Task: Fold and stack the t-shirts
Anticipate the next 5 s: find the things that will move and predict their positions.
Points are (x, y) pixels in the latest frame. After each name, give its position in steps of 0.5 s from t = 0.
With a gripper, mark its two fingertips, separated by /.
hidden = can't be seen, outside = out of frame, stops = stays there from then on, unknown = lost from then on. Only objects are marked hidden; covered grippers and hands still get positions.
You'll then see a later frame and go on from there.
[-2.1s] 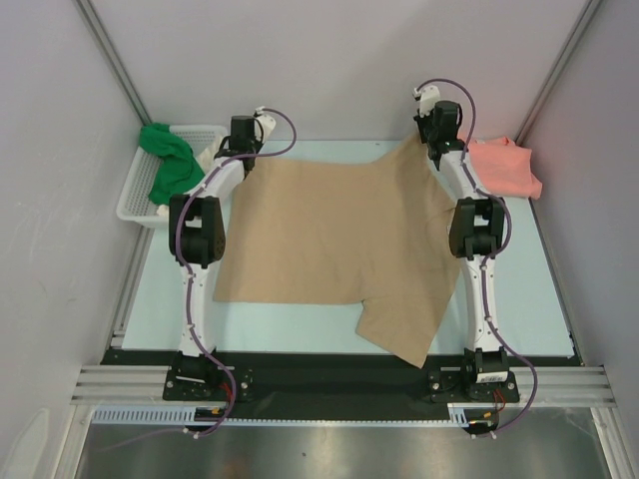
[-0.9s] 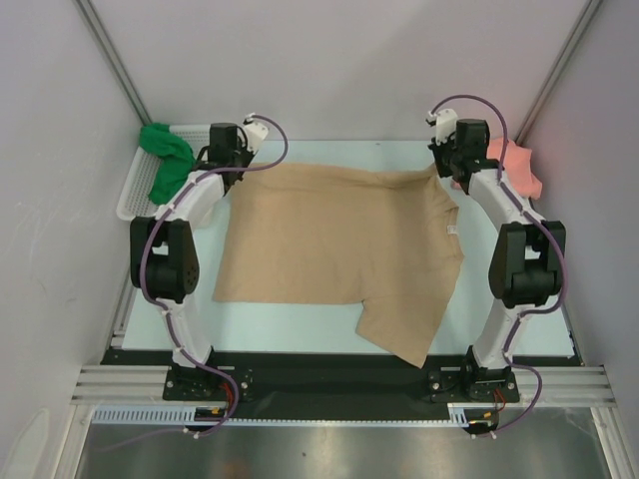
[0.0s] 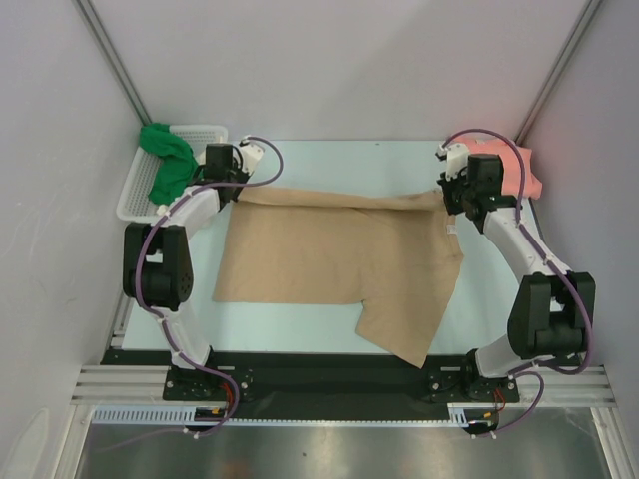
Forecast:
robot's left gripper: (232, 187)/(232, 187) (227, 202)/(236, 208) (239, 197)/(247, 202) (241, 210)/(248, 214) (242, 210)/(248, 214) (244, 214)/(250, 219) (243, 215)/(249, 218) (244, 207)/(249, 210) (240, 205)/(244, 207) (238, 206)/(243, 209) (240, 199)/(243, 201)
robot's right gripper: (447, 199)/(447, 199) (441, 237)/(448, 233) (422, 206)/(430, 202) (399, 221)/(404, 219) (399, 220)/(404, 217) (398, 223)/(404, 220) (403, 223)/(403, 223) (390, 247)/(395, 242) (428, 209)/(435, 206) (440, 205)/(447, 203) (445, 202)/(445, 202)

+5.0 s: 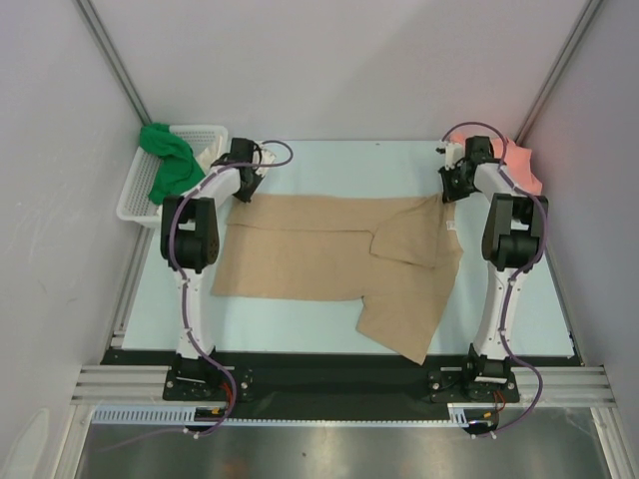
tan t-shirt: (349, 259) (351, 247) (351, 241) stops
robot's left gripper: (240, 198)/(243, 199) (241, 189)/(242, 189) (237, 159)/(249, 166) (237, 177)/(262, 192) (243, 203)/(271, 218) (219, 214)/(246, 224) (214, 231)/(240, 240) (211, 256)/(233, 263) (213, 275)/(228, 279) (221, 280)/(229, 282) (223, 277)/(223, 277)
robot's right gripper: (445, 201)/(445, 201) (441, 183)/(441, 183) (441, 180)/(461, 172) (434, 266)/(440, 250) (439, 323)/(434, 302) (432, 334)/(425, 318) (428, 335)/(425, 329) (425, 330)/(425, 330) (425, 330)/(425, 330) (425, 330)/(425, 330) (422, 302)/(422, 302)

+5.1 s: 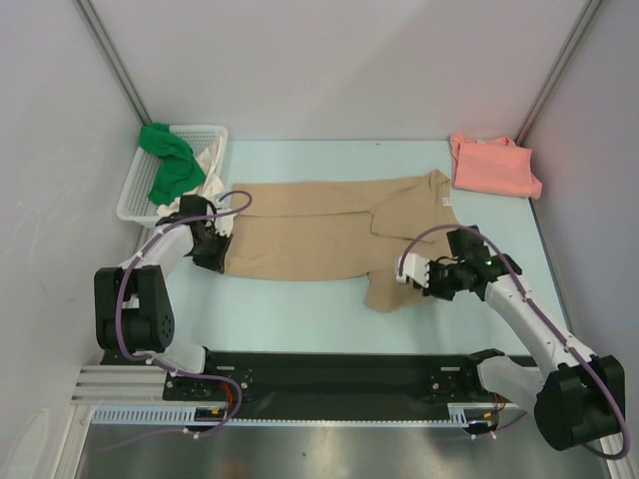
tan t-shirt: (348, 236) (343, 222) (343, 214) stops
robot's left gripper: (222, 272)/(222, 272) (219, 252)/(219, 252) (223, 236)/(223, 236) (223, 221)/(223, 221) (227, 199)/(235, 203) (241, 220)/(247, 224) (234, 232)/(238, 234) stops
robot's right gripper: (421, 290)/(421, 290) (432, 228)/(432, 228) (439, 190)/(439, 190) (435, 178)/(435, 178) (433, 163)/(442, 156) (410, 209)/(418, 198) (398, 222)/(406, 207) (397, 225)/(406, 208) (394, 230)/(405, 207) (397, 222)/(399, 217) (392, 199)/(392, 199)

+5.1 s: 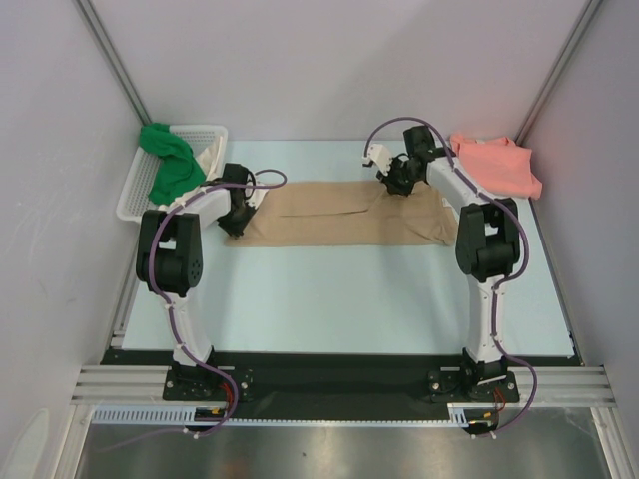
robot's left gripper: (232, 234)/(236, 237) (232, 234)/(236, 236) (236, 227)/(242, 231) (235, 234)/(239, 238) (234, 234)/(238, 238) (233, 234)/(237, 237) (231, 232)/(235, 235) (230, 209)/(243, 222) (232, 239)/(240, 251) (231, 241)/(237, 251) (232, 245)/(232, 245)
robot's right gripper: (390, 192)/(390, 192) (379, 194)/(386, 178) (413, 195)/(427, 182) (435, 229)/(447, 221) (436, 239)/(447, 231) (449, 242)/(450, 242) (454, 244)/(455, 244) (456, 226)/(467, 219) (439, 225)/(449, 217) (435, 224)/(446, 215) (434, 229)/(444, 220)

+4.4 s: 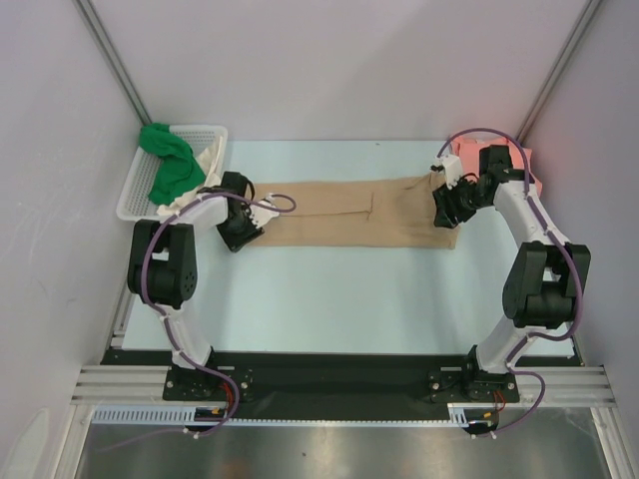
tan t-shirt: (343, 213) (344, 216) (345, 218) (345, 225) (343, 231) (341, 231) (339, 230) (339, 231) (346, 236) stops
robot's left gripper: (231, 240)/(237, 251) (232, 245)/(232, 245) (235, 268)/(235, 268) (235, 285)/(235, 285) (242, 297)/(242, 297) (254, 292)/(254, 292) (259, 307)/(259, 307) (316, 325)/(316, 325) (354, 325)/(354, 325) (361, 271)/(364, 295) (284, 267)/(295, 277)
robot's right gripper: (435, 224)/(446, 215) (435, 230)/(445, 221) (427, 213)/(438, 206) (412, 196)/(423, 188) (415, 191)/(427, 185) (417, 190)/(423, 187) (408, 171)/(408, 171) (382, 159)/(382, 159) (363, 149)/(373, 145) (377, 119)/(396, 113) (412, 168)/(428, 167)

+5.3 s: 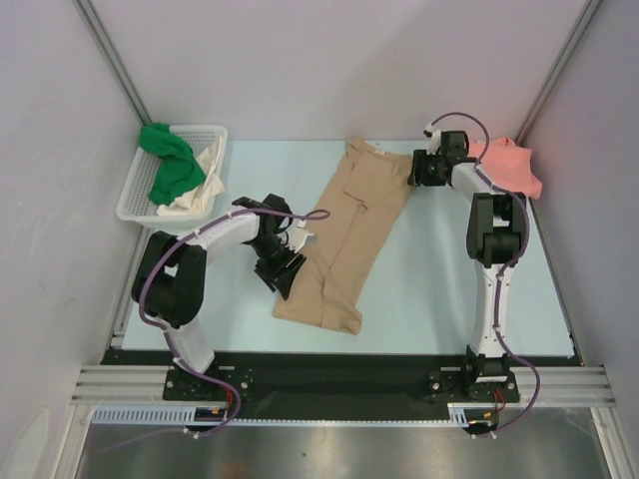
robot's left gripper: (277, 291)/(287, 298) (280, 300)/(284, 302) (281, 307)/(281, 307) (289, 315)/(289, 315) (286, 314)/(292, 321) (278, 286)/(293, 299) (264, 301)/(281, 296) (275, 320)/(289, 317) (275, 323)/(287, 320) (276, 324)/(287, 321) (280, 325)/(291, 323)
robot's right gripper: (410, 183)/(424, 183) (419, 178)/(425, 178) (411, 164)/(411, 164) (399, 155)/(399, 155) (386, 152)/(401, 153) (411, 179)/(430, 186) (387, 286)/(402, 292) (381, 301)/(394, 307) (376, 310)/(389, 317) (374, 311)/(387, 317) (370, 318)/(381, 323)

